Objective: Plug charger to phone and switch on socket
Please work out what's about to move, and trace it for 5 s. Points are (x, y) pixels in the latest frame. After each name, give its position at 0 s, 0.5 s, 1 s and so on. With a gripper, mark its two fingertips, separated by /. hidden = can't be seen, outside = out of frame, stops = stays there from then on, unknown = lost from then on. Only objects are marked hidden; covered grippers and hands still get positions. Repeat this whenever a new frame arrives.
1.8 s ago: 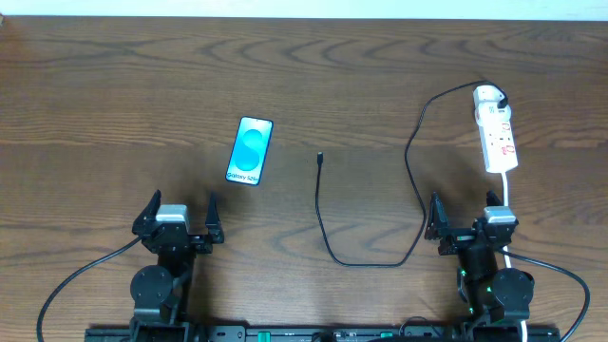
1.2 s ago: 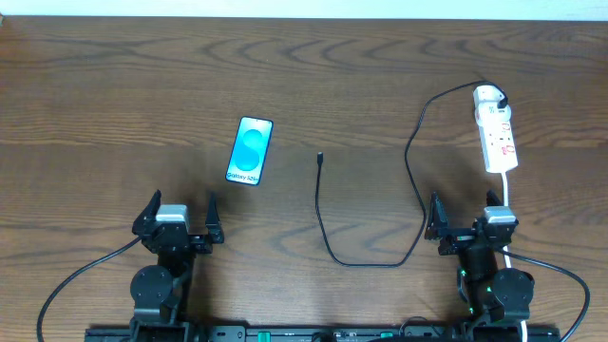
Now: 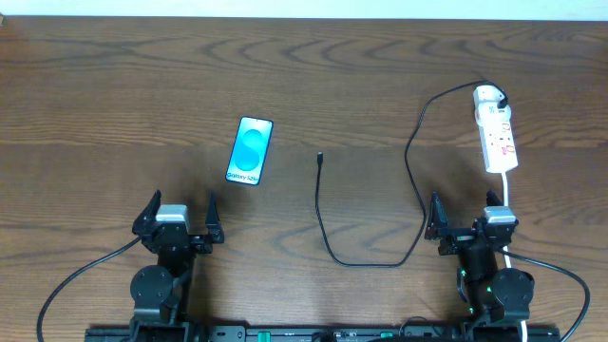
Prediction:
robot's left gripper: (161, 191)/(211, 196) (161, 191)/(211, 196) (161, 191)/(211, 196) (161, 191)/(211, 196) (161, 191)/(211, 196) (161, 191)/(211, 196) (161, 191)/(211, 196) (161, 192)/(211, 196) (171, 175)/(220, 182) (197, 136)/(241, 145) (209, 112)/(251, 117)

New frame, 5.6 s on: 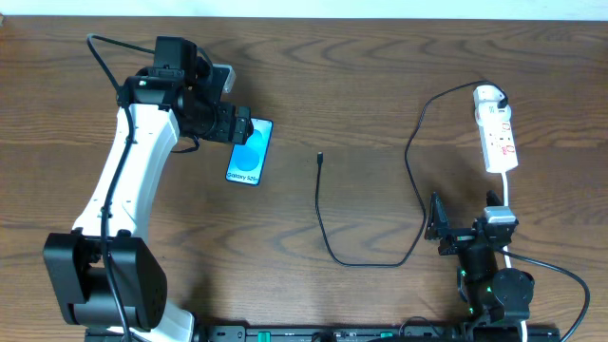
robot's left gripper: (214, 120)/(254, 129) (219, 121)/(257, 131) (230, 134)/(268, 140) (233, 139)/(270, 144) (234, 138)/(272, 143) (234, 140)/(272, 145) (238, 144)/(276, 149) (238, 143)/(276, 148) (239, 144)/(271, 149) stops

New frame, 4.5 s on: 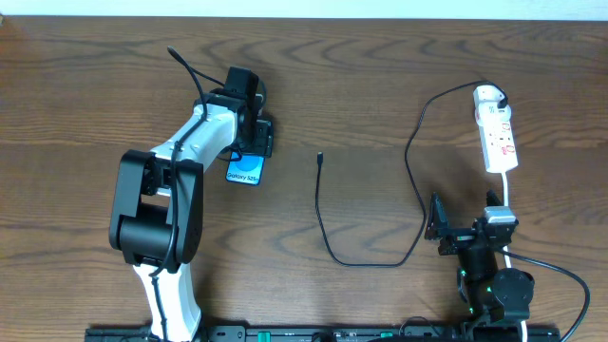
smartphone with blue screen: (249, 151) (248, 156) (246, 159) (246, 160) (246, 160) (246, 160) (245, 160) (246, 164) (247, 160) (247, 165) (247, 168)
robot's left gripper: (240, 144)/(270, 149) (240, 147)/(269, 151) (234, 155)/(272, 159) (231, 160)/(271, 163) (232, 155)/(271, 158) (234, 154)/(268, 157) (234, 155)/(266, 157) (235, 160)/(267, 162) (234, 154)/(267, 155) (234, 158)/(267, 158) (235, 160)/(267, 160)

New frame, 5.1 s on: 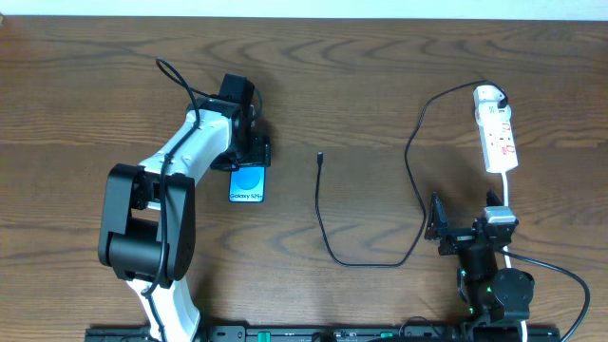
robot's left gripper: (235, 160)/(267, 160) (235, 163)/(267, 163) (235, 163)/(268, 163) (237, 165)/(270, 166) (237, 165)/(270, 165) (234, 165)/(274, 165) (234, 165)/(274, 165) (239, 169)/(279, 170) (239, 169)/(280, 168) stops

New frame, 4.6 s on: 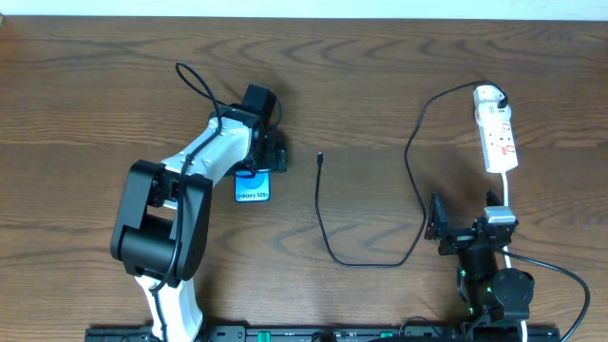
smartphone with blue screen: (251, 168) (253, 167) (253, 167) (253, 169) (256, 165) (267, 158) (289, 154) (298, 152) (303, 149) (303, 143) (299, 136)
robot's left gripper: (239, 167)/(280, 166) (243, 166)/(277, 166) (245, 166)/(274, 165) (243, 168)/(272, 168) (245, 162)/(274, 162) (258, 153)/(287, 146) (286, 154)/(311, 139) (296, 161)/(315, 136) (301, 163)/(319, 136) (305, 160)/(315, 127) (295, 152)/(301, 118)

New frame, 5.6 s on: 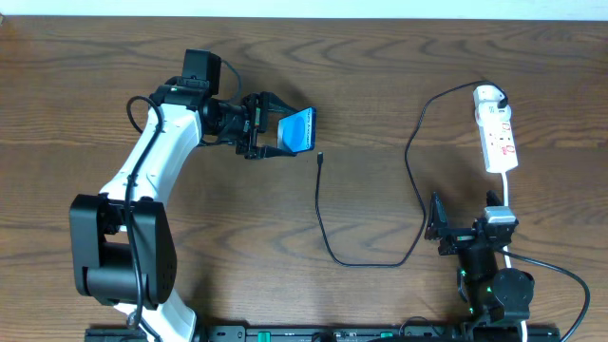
robot's right gripper: (439, 195)/(489, 193) (439, 195)/(489, 193) (439, 195)/(489, 194) (442, 194)/(493, 194) (449, 188)/(499, 189) (449, 169)/(500, 166) (439, 133)/(489, 128) (456, 96)/(501, 95) (452, 72)/(495, 71) (454, 67)/(494, 68) (417, 72)/(450, 77)

